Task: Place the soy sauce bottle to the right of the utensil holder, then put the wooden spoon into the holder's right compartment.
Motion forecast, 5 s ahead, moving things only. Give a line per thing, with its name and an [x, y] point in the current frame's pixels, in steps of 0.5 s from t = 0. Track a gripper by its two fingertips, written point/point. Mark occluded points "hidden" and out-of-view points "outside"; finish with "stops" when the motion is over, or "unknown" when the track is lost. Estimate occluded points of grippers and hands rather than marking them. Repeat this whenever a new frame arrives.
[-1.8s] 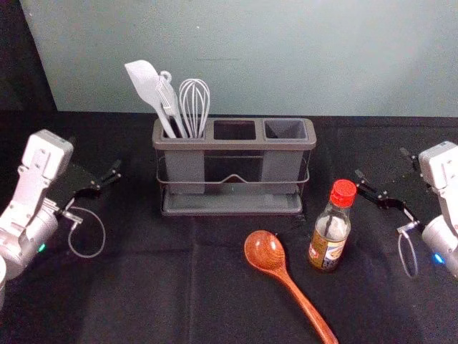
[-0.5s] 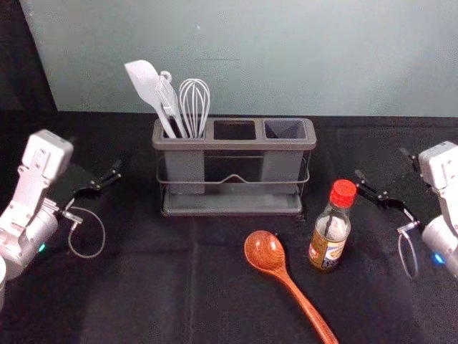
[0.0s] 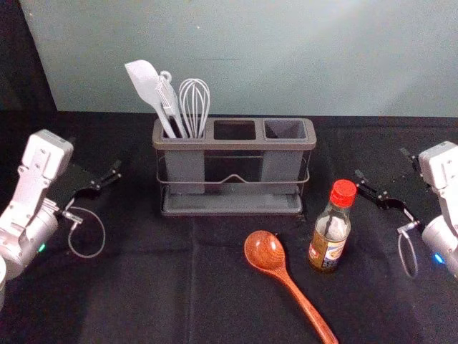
soy sauce bottle with red cap: [331, 228] [331, 228] [331, 228] [331, 228] [331, 228] [331, 228] [331, 228] [331, 228] [331, 228] [331, 228] [341, 219]
robot's right gripper: [358, 176]/[399, 154] [358, 176]/[399, 154] [358, 176]/[399, 154] [363, 177]/[406, 155] [387, 182]/[432, 161] [381, 161]/[423, 140] [334, 179]/[370, 154] [313, 192]/[348, 167] [308, 198]/[344, 171] [314, 194]/[337, 177] [324, 189]/[339, 178]

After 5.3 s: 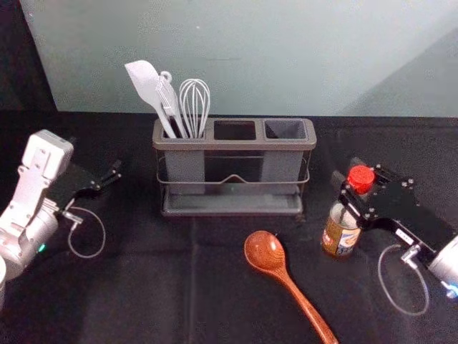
soy sauce bottle with red cap: [347, 213] [360, 196] [357, 176] [338, 163] [332, 159] stops
robot's right gripper: [335, 177]/[351, 166] [357, 160]/[373, 150] [349, 138]/[364, 131] [333, 125]/[347, 119] [328, 122]/[342, 117] [325, 112]/[350, 103] [329, 106]/[368, 89] [287, 173]/[322, 148] [257, 242]/[286, 212] [254, 247]/[284, 216] [255, 249]/[285, 218]

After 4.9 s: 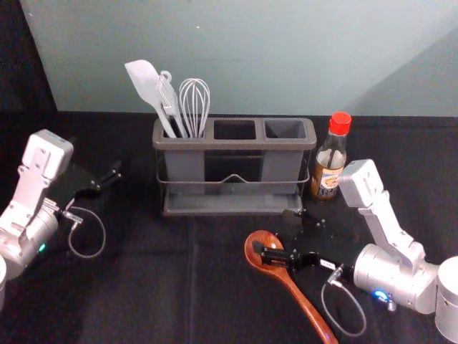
wooden spoon: [288, 282] [288, 282] [288, 282] [288, 281] [288, 281] [288, 281] [289, 281] [291, 280] [299, 267] [306, 232] [311, 190]
robot's right gripper: [255, 248]/[284, 218] [262, 251]/[298, 222] [262, 259]/[298, 231] [252, 265]/[287, 238] [245, 263]/[279, 237] [244, 262]/[278, 236] [243, 261]/[277, 235] [245, 258]/[274, 237] [254, 241]/[284, 217] [263, 200]/[296, 173] [273, 157]/[314, 125]

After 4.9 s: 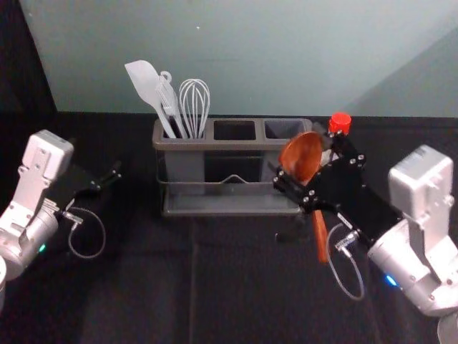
wooden spoon: [311, 192] [312, 184] [312, 184] [304, 136] [296, 99] [288, 81] [279, 63] [277, 98] [277, 118] [278, 128] [276, 132]
robot's right gripper: [271, 161]/[312, 130] [275, 153]/[317, 122] [275, 153]/[317, 122] [274, 108]/[318, 77] [257, 62]/[300, 31] [245, 32]/outside [244, 32]/[285, 1] [241, 67]/[278, 39] [241, 89]/[276, 61] [244, 100]/[277, 73] [246, 91]/[289, 58]

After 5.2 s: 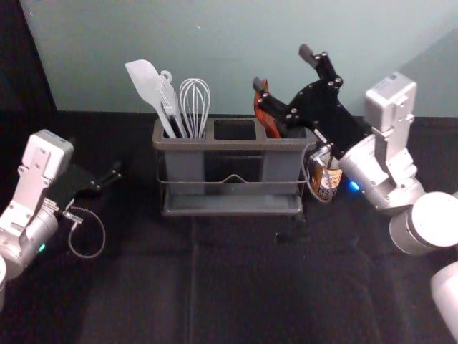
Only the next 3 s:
robot's right gripper: [257, 83]/[301, 51] [341, 64]/[395, 41] [388, 92]/[443, 80] [380, 144]/[429, 134] [369, 163]/[415, 152] stops

